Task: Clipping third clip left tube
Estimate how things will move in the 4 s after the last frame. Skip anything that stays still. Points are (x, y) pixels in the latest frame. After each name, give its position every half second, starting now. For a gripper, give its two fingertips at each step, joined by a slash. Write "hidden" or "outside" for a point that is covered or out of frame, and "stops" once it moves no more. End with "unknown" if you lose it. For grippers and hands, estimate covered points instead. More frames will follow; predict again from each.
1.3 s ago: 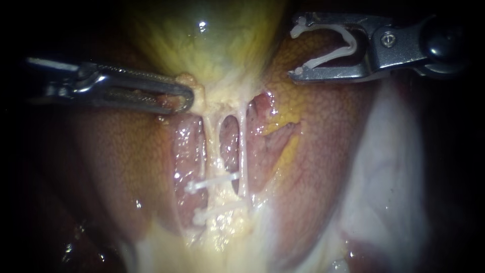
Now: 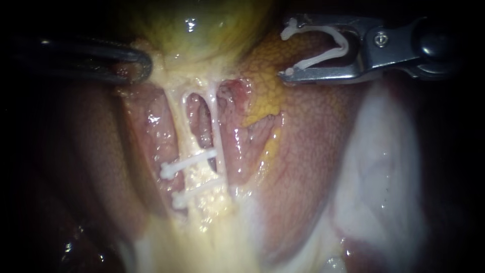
white surgical clip: (314, 46) (284, 73) (261, 97) (241, 119) (223, 137) (214, 140) (205, 140) (195, 136) (188, 133)
left gripper: (151, 61)/(148, 71) (151, 62)/(148, 72) (152, 65)/(149, 74) (154, 67)/(151, 77) (156, 70)/(153, 80) (158, 74)/(155, 84) (160, 76)/(157, 86) stops
right gripper: (283, 20)/(279, 77) (251, 48)/(252, 107) (228, 73)/(233, 130) (209, 96)/(215, 152) (192, 116)/(199, 170) (186, 121)/(191, 171) (177, 124)/(182, 169) (164, 124)/(171, 161) (153, 124)/(161, 154)

